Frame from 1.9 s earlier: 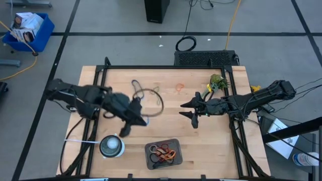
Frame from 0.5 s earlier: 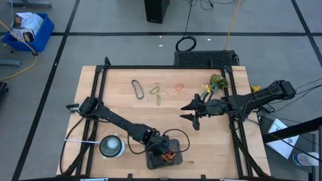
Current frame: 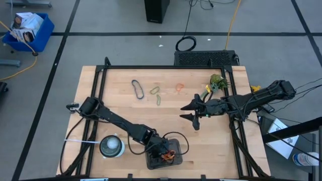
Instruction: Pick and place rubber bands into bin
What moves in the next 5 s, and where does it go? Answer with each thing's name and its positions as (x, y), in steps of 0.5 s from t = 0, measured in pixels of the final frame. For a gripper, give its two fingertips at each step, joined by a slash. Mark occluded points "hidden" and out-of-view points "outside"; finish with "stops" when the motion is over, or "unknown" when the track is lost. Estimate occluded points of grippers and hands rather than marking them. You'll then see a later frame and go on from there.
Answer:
robot's left gripper: (160, 153)/(160, 160) (155, 143)/(156, 151) (145, 111)/(146, 119) (147, 91)/(147, 100) (158, 94)/(157, 101) (160, 97)/(160, 104) (158, 100)/(158, 107) (159, 102)/(159, 109) (158, 103)/(158, 110) (158, 101)/(160, 106) (159, 102)/(159, 103)
robot's right gripper: (180, 115)/(181, 109) (180, 115)/(181, 109) (180, 115)/(180, 109) (179, 111)/(180, 105) (179, 108)/(181, 102) (184, 106)/(186, 101) (188, 101)/(191, 95) stops

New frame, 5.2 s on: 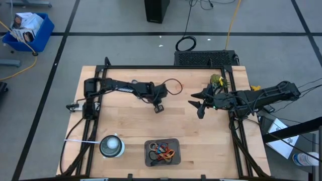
green rubber band: hidden hidden hidden (157, 149) (156, 152) (155, 154) (152, 157) stops
robot's left gripper: (160, 101)/(160, 101) (160, 99)/(160, 99) (158, 117)/(158, 117) (155, 151)/(155, 151) (156, 152)/(156, 153) (157, 148)/(157, 152) (155, 138)/(154, 146) (142, 103)/(143, 112) (139, 91)/(142, 96) (139, 93)/(142, 98) (139, 96)/(141, 99)

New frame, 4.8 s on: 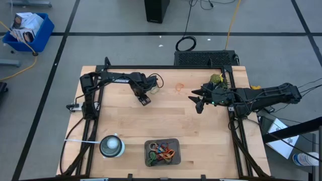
robot's left gripper: (139, 95)/(142, 100) (141, 97)/(141, 98) (142, 93)/(142, 93) (142, 96)/(142, 96) (148, 136)/(148, 136) (162, 154)/(162, 154) (161, 155)/(161, 155) (160, 154)/(160, 159) (161, 144)/(159, 151) (143, 105)/(141, 113) (131, 91)/(130, 100)
robot's right gripper: (188, 96)/(191, 92) (188, 96)/(191, 92) (188, 97)/(191, 92) (188, 96)/(191, 91) (188, 97)/(191, 92) (188, 102)/(191, 97) (187, 102)/(190, 97) (187, 102)/(190, 98) (187, 102)/(189, 97) (180, 89)/(183, 84) (178, 86)/(180, 80)

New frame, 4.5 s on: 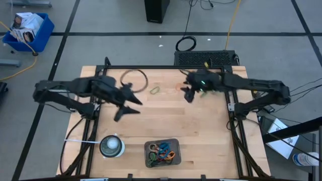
orange rubber band: (180, 88) (180, 88) (180, 88) (180, 88) hidden hidden hidden (169, 120) (167, 146) (167, 150) (168, 150)
robot's left gripper: (143, 105)/(141, 113) (131, 91)/(130, 100) (130, 88)/(129, 96) stops
robot's right gripper: (180, 89)/(183, 84) (178, 86)/(180, 80) (178, 89)/(179, 84) (178, 91)/(178, 87) (179, 93)/(179, 90) (179, 91)/(179, 91) (174, 83)/(174, 83) (170, 119)/(170, 119) (166, 150)/(166, 150) (167, 153)/(167, 153) (167, 154)/(167, 153)

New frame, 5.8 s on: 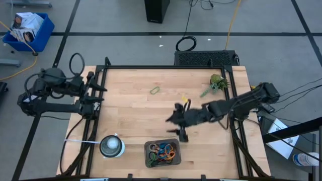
green rubber band: (155, 90) (155, 90) (155, 90) hidden hidden hidden hidden hidden hidden hidden (157, 138)
robot's left gripper: (108, 90)/(105, 99) (102, 86)/(101, 94) stops
robot's right gripper: (167, 133)/(166, 123) (165, 101)/(166, 93) (153, 91)/(154, 84) (148, 93)/(149, 87) (151, 95)/(153, 89) (151, 96)/(152, 90) (151, 95)/(152, 92) (153, 95)/(153, 94) (152, 93)/(152, 93) (149, 90)/(149, 90) (160, 144)/(160, 144)

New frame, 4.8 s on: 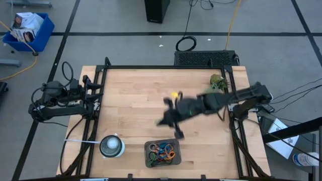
green rubber band: (158, 122) (154, 163) (149, 163) (155, 163) (158, 163) stops
robot's left gripper: (104, 86)/(104, 94) (104, 86)/(104, 94) (104, 86)/(104, 94) (104, 86)/(104, 94) (104, 86)/(104, 94) (115, 91)/(114, 98) (124, 96)/(123, 103) (126, 96)/(126, 103) (126, 94)/(126, 101) stops
robot's right gripper: (157, 122)/(157, 122) (160, 158)/(160, 158) (158, 155)/(158, 155) (159, 154)/(158, 151) (166, 147)/(164, 135) (193, 127)/(191, 115) (202, 123)/(199, 112) (204, 120)/(201, 109) (199, 102)/(201, 93) (198, 95)/(200, 88) (200, 96)/(202, 89)

